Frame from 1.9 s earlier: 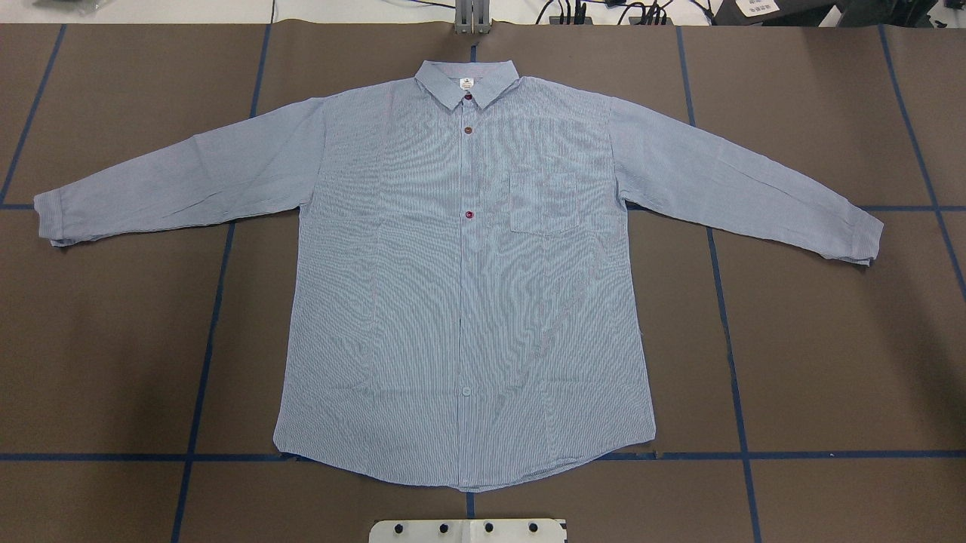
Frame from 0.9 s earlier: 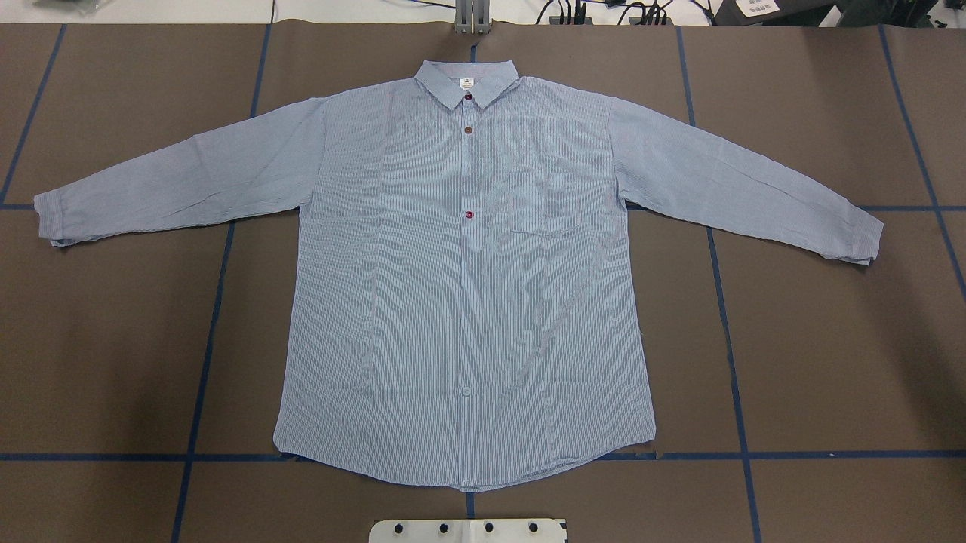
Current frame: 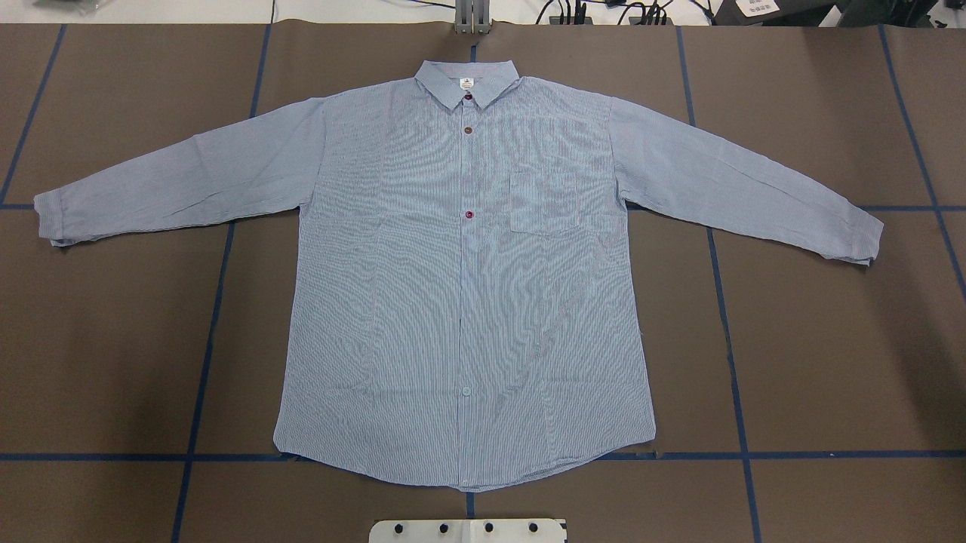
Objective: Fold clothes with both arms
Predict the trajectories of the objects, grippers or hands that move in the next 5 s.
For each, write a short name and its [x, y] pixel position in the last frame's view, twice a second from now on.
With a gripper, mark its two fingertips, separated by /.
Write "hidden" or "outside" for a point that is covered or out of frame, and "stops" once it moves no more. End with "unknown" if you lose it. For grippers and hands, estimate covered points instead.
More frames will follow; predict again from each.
light blue striped shirt: [463, 261] [463, 261] [463, 261] [463, 261] [463, 261] [463, 261] [463, 261] [455, 264] [443, 268] [432, 271] [432, 271]
robot's right gripper: outside [963, 211]/outside [884, 215]/[928, 224] [847, 225]/[886, 249] [850, 240]/[887, 264] [855, 251]/[881, 269] [854, 255]/[858, 258] [801, 218]/[802, 219] [629, 153]/[630, 154] [501, 116]/[502, 116] [413, 124]/[414, 125]

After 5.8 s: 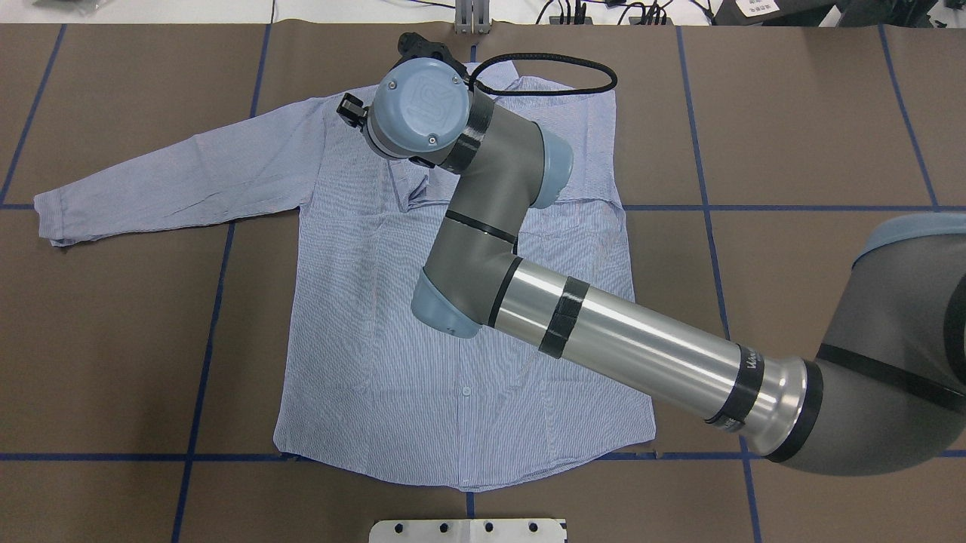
light blue striped shirt: [432, 271] [432, 271] [432, 271] [432, 271] [432, 271] [432, 271] [432, 271] [434, 271] [441, 271] [454, 276] [462, 280]
robot's left gripper: outside outside outside outside/[22, 196] [31, 220]/[71, 219] [31, 228]/[66, 226] [38, 233]/[65, 233] [65, 225]/[66, 225] [166, 142]/[166, 142] [341, 133]/[342, 133] [486, 132]/[486, 132]
robot's right gripper: [371, 133]/[394, 147] [333, 121]/[387, 155] [407, 95]/[456, 133] [478, 103]/[524, 142] [506, 105]/[552, 144] [509, 107]/[555, 145] [516, 110]/[561, 148] [533, 105]/[577, 143] [576, 97]/[619, 135] [647, 88]/[693, 122] [694, 97]/[741, 127]

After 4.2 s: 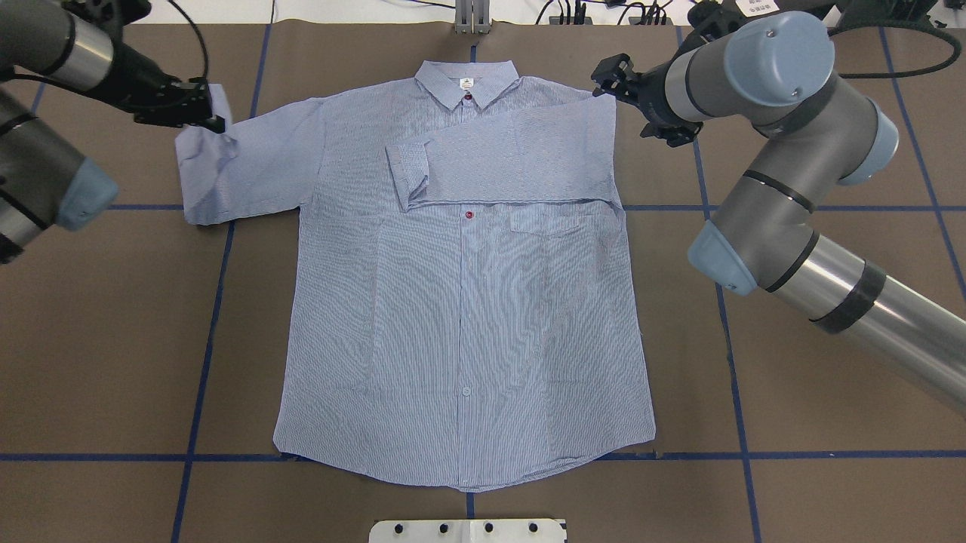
light blue striped shirt: [445, 271] [458, 278] stops
robot's left gripper: [225, 130]/[226, 130] [406, 135]/[407, 135] [506, 140]/[506, 140] [536, 163]/[537, 163] [529, 168]/[571, 144] [447, 188]/[495, 160] [369, 199]/[416, 177] [352, 204]/[398, 183] [346, 208]/[391, 187] stops
robot's right gripper: [599, 93]/[642, 130] [673, 90]/[719, 121] [702, 100]/[748, 130] [716, 101]/[761, 131] [726, 113]/[771, 145] [684, 202]/[727, 239] [653, 310]/[695, 349] [644, 379]/[688, 419] [634, 411]/[678, 452] [627, 421]/[669, 460] [630, 423]/[670, 459]

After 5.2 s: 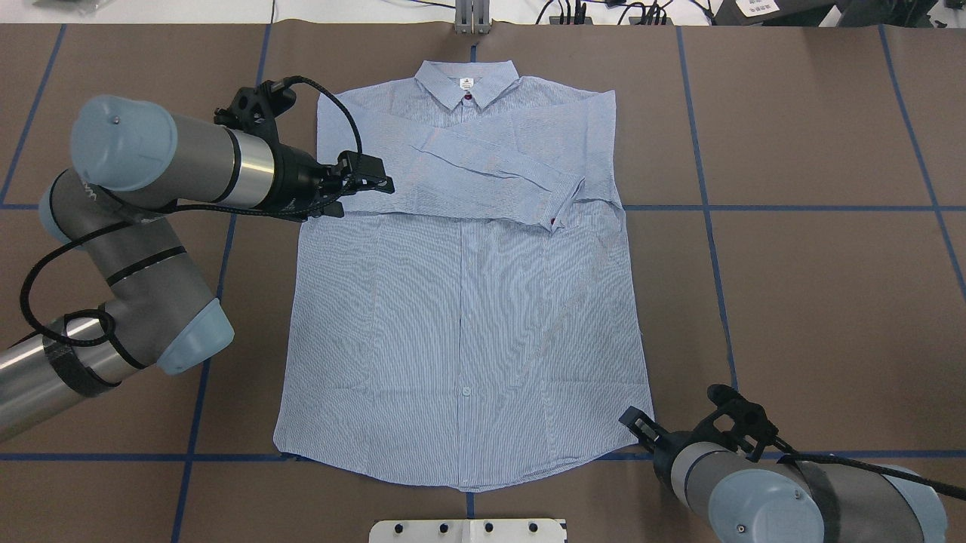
robot's left gripper: [346, 209]/[391, 188] [345, 209]/[391, 187] [346, 211]/[392, 188] [302, 248]/[346, 225] [259, 359]/[305, 337] [272, 415]/[317, 391] [271, 433]/[313, 410] [267, 436]/[305, 415] [274, 437]/[300, 422] [287, 434]/[288, 434] [295, 439]/[296, 438]
robot's right gripper: [632, 423]/[669, 457] [635, 421]/[664, 448] [646, 425]/[646, 426] [639, 410]/[639, 411] [639, 409]/[640, 410] [639, 407]/[639, 407] stops

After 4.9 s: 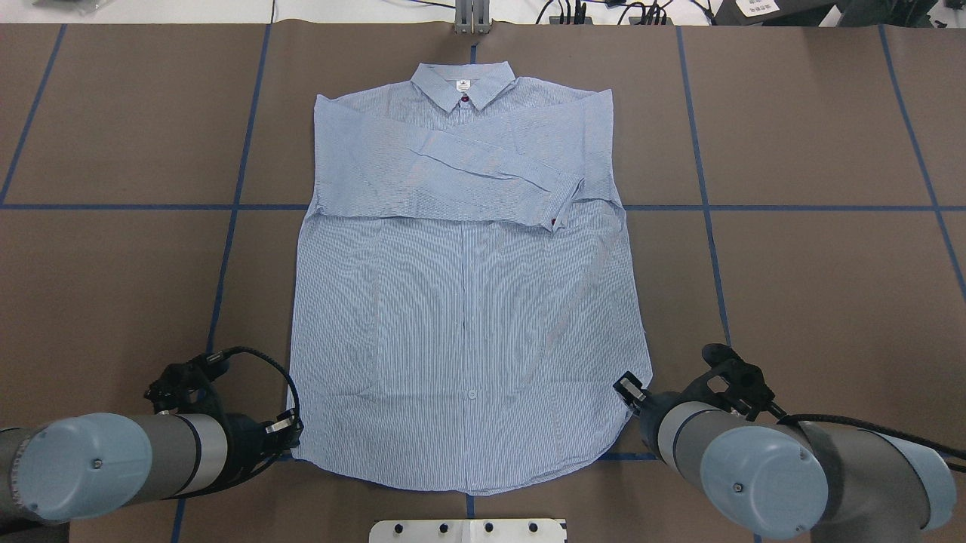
light blue striped shirt: [465, 287] [460, 298] [456, 310] [452, 291] [451, 246] [454, 229] [454, 219] [454, 211] [455, 206] [453, 200] [449, 196]
robot's left gripper: [294, 438]/[295, 438] [274, 434]/[275, 433] [242, 439]/[243, 439] [244, 361]/[244, 361] [245, 271]/[245, 270] [265, 223]/[265, 223] [266, 193]/[266, 192] [271, 160]/[272, 159] [283, 144]/[283, 144] [298, 129]/[299, 129] [293, 122]/[295, 121]
robot's right gripper: [632, 403]/[633, 403] [648, 423]/[648, 424] [658, 457]/[658, 458] [649, 392]/[650, 393] [643, 305]/[644, 306] [642, 248]/[643, 249] [640, 216]/[641, 216] [644, 162]/[644, 163] [631, 138]/[631, 139] [615, 132]/[615, 132] [610, 130]/[611, 131]

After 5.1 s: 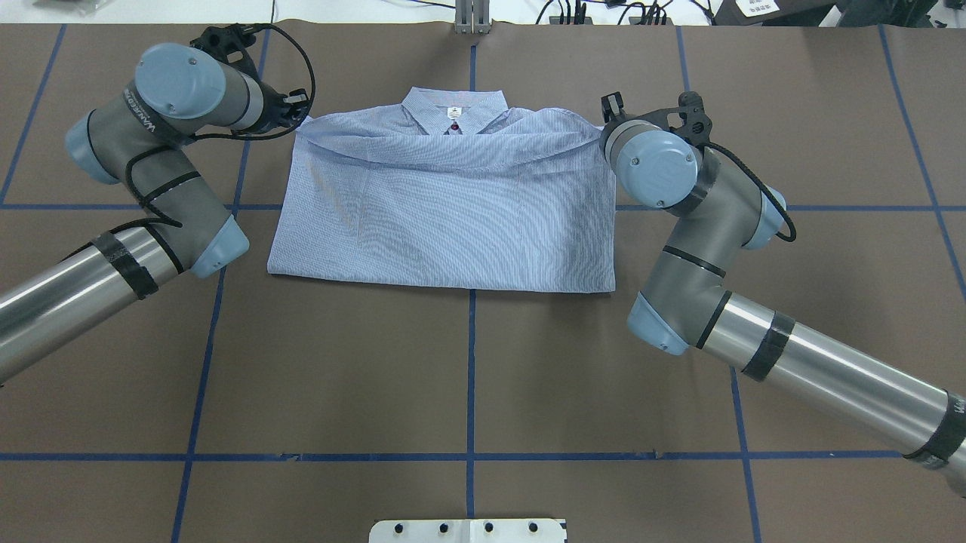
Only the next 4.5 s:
light blue striped shirt: [448, 196] [448, 196] [448, 196] [448, 196] [448, 196] [448, 196] [455, 203] [484, 239] [516, 338] [517, 376]
robot's left gripper: [292, 122]/[295, 120] [262, 99]/[282, 93] [249, 91]/[270, 84] [239, 89]/[260, 82] [231, 89]/[252, 82] [230, 86]/[252, 78] [227, 88]/[250, 80] [238, 99]/[261, 91] [264, 133]/[286, 122] [285, 226]/[312, 211]
robot's right gripper: [610, 129]/[611, 129] [607, 83]/[612, 108] [594, 99]/[605, 150] [604, 208]/[620, 255] [598, 241]/[616, 284] [597, 250]/[615, 290] [604, 267]/[604, 269] [625, 335]/[625, 336] [625, 526]/[626, 527] [629, 488]/[666, 530]

